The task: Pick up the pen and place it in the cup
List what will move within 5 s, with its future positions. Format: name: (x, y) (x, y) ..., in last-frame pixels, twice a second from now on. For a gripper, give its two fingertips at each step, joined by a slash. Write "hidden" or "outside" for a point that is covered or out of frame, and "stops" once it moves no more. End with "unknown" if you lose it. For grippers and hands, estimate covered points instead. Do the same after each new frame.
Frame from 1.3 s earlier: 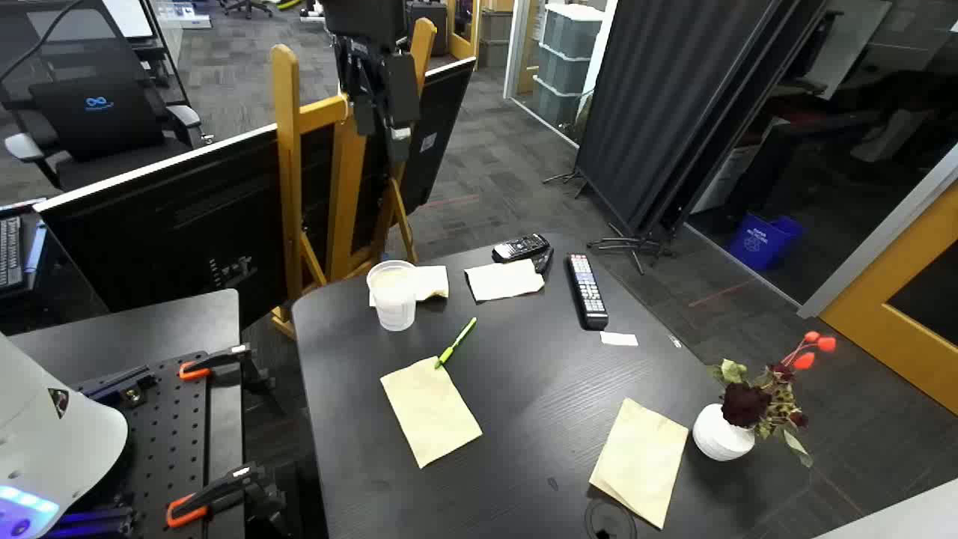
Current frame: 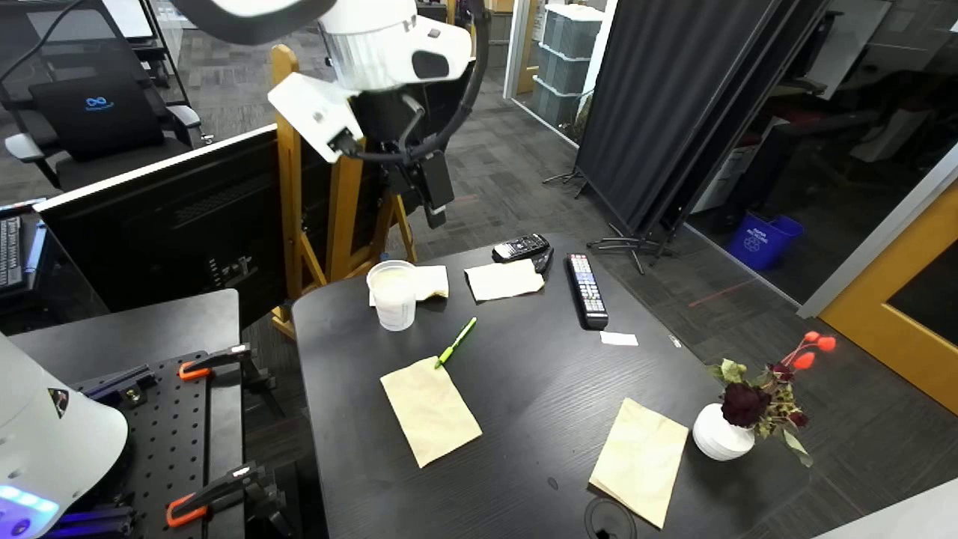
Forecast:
green pen: (455, 343) (455, 343) (455, 343) (455, 343) (455, 343) (455, 343) (455, 343) (455, 343) (457, 343) (463, 343) (481, 328)
gripper: (439, 222)/(404, 192) (441, 243)/(405, 213) (451, 250)/(413, 222) (449, 294)/(409, 265) (452, 334)/(412, 308) (468, 359)/(426, 338) (479, 362)/(438, 346) (481, 360)/(440, 345) (471, 355)/(444, 346) (465, 349)/(459, 347) (484, 338)/(479, 336)

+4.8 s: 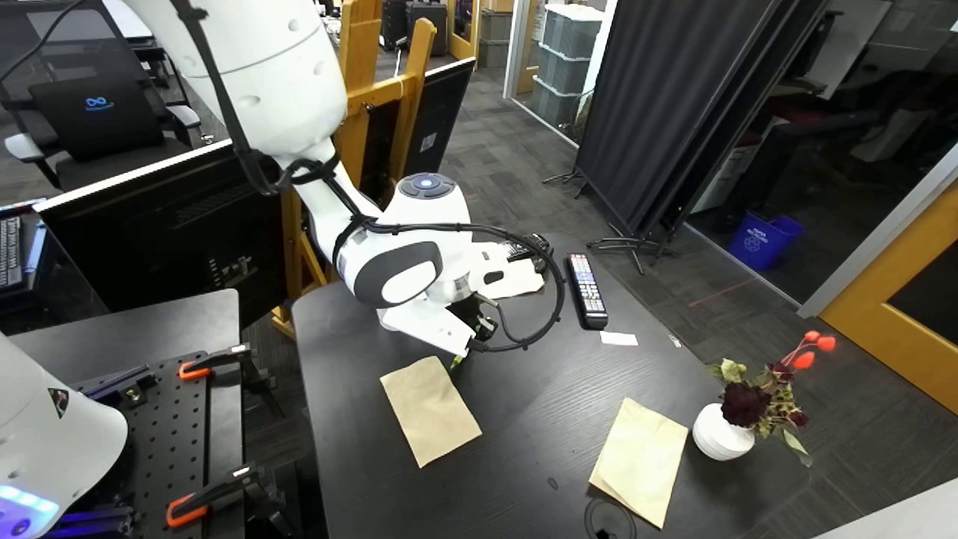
green pen: (469, 344) (498, 302) (491, 232) (481, 190) hidden hidden hidden hidden hidden hidden hidden
gripper: (471, 348)/(466, 346) (503, 307)/(497, 305) (492, 240)/(487, 238) (481, 199)/(476, 197) (482, 216)/(476, 213) (468, 225)/(462, 223) (461, 226)/(455, 223) (445, 226)/(439, 224) (428, 226)/(422, 224) (460, 237)/(455, 235) (493, 278)/(488, 275)

